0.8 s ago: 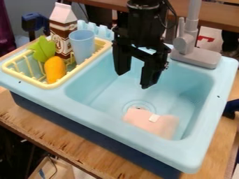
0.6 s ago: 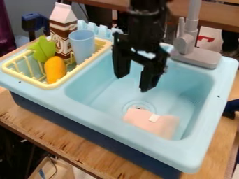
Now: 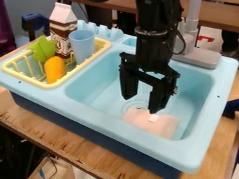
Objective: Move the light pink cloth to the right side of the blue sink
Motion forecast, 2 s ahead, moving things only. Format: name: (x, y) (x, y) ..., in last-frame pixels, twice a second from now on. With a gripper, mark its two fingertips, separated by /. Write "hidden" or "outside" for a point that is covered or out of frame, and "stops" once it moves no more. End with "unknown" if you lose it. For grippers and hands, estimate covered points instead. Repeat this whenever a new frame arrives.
light pink cloth: (150, 125) (150, 125) (150, 126) (159, 119) (166, 109)
black robot gripper: (128, 98)/(155, 112) (131, 113)/(157, 127) (131, 122)/(158, 136) (148, 110)/(169, 127) (160, 97)/(179, 116)

